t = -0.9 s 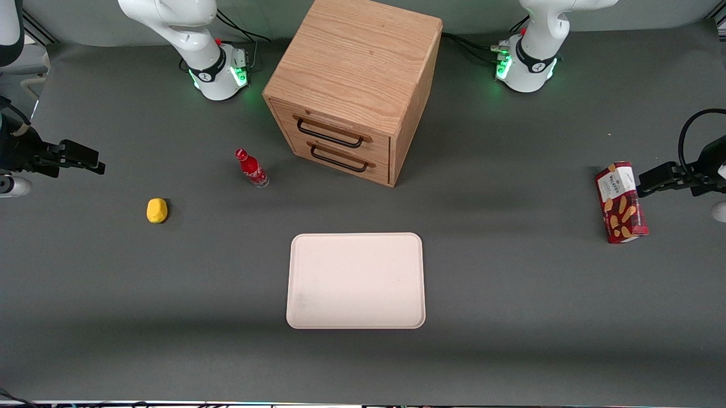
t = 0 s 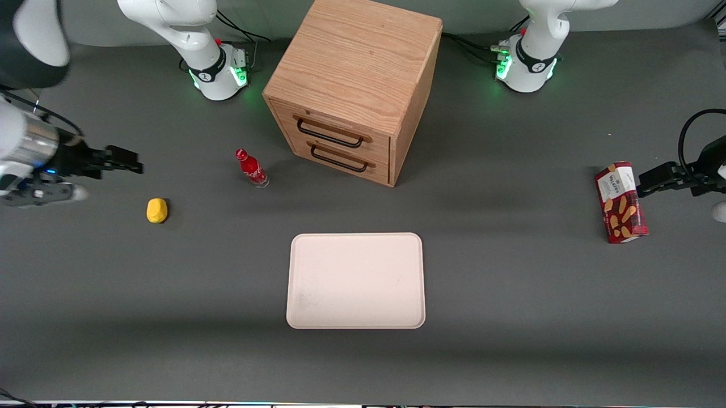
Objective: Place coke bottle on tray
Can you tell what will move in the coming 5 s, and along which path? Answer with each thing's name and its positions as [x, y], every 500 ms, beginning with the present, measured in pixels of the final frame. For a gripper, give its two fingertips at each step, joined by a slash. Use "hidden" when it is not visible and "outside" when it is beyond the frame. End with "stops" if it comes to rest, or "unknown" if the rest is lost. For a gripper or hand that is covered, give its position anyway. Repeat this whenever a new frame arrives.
red coke bottle: [253, 170] [253, 170] [253, 170] [253, 170] [253, 170] [253, 170] [253, 170] [253, 170] [254, 172] [230, 180] [225, 200]
gripper: [101, 175]/[139, 170] [167, 167]/[203, 161] [186, 147]/[220, 142] [209, 151]/[241, 145] [220, 152]/[252, 148] [225, 156]/[255, 152] [229, 158]/[256, 155] [239, 158]/[249, 157] [238, 159]/[248, 158] [215, 157]/[227, 155] [189, 183]/[203, 181]

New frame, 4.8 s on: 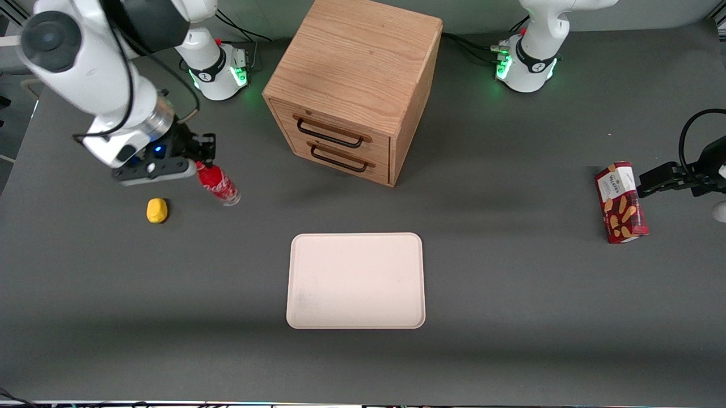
red coke bottle: [218, 184] [232, 218] [246, 253] [272, 280] [300, 297] [304, 298] [302, 301] [304, 305] stops
gripper: [197, 166]/[211, 164] [185, 204]/[200, 202] [212, 244]/[226, 242] [255, 273]/[268, 270] [283, 288]/[295, 285] [286, 290]/[298, 286] [285, 290]/[297, 287] [284, 296]/[304, 290] [275, 299]/[309, 289] [227, 273]/[266, 265] [146, 217]/[185, 212]

